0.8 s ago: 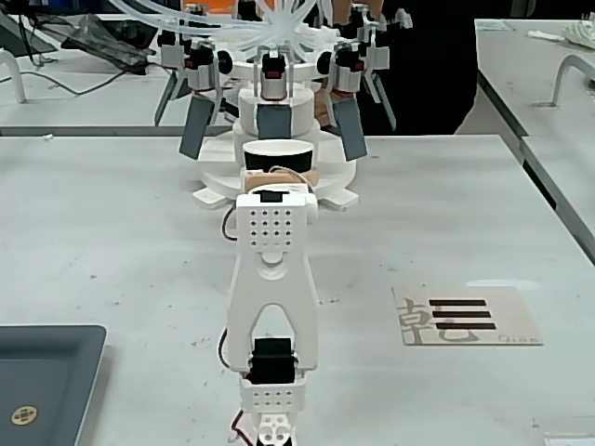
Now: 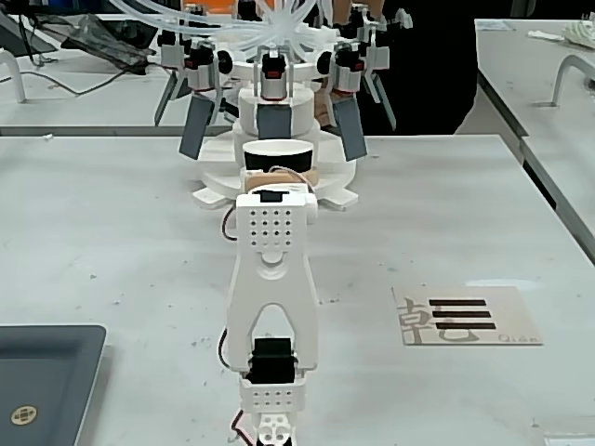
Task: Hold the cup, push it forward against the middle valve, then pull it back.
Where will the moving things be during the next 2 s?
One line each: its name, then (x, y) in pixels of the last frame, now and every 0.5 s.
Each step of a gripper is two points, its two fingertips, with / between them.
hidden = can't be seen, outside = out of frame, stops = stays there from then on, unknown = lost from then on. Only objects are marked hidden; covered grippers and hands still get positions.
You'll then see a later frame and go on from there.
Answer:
robot gripper: (249, 170)/(309, 170) (249, 167)/(309, 166) (246, 160)/(305, 158) stops

